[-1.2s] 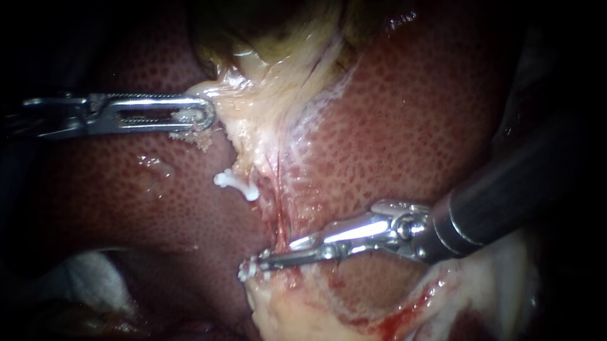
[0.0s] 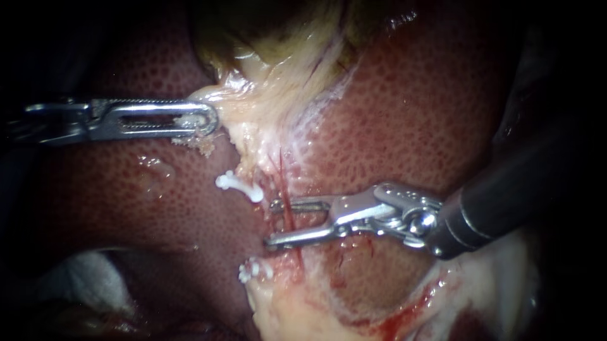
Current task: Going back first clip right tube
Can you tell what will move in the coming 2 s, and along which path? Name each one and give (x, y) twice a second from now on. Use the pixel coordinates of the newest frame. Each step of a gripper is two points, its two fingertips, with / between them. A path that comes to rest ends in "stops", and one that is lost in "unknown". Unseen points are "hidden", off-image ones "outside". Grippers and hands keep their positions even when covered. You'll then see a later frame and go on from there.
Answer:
white surgical clip: (240, 186) (245, 187) (250, 188) (264, 191) (276, 194)
left gripper: (218, 116)/(214, 121) (223, 122)/(219, 128) (228, 128)/(223, 134) (254, 140)/(249, 145) (279, 149)/(273, 154)
right gripper: (271, 206)/(266, 244) (306, 194)/(303, 238) (340, 182)/(341, 232) (357, 176)/(361, 228) (360, 174)/(365, 227)

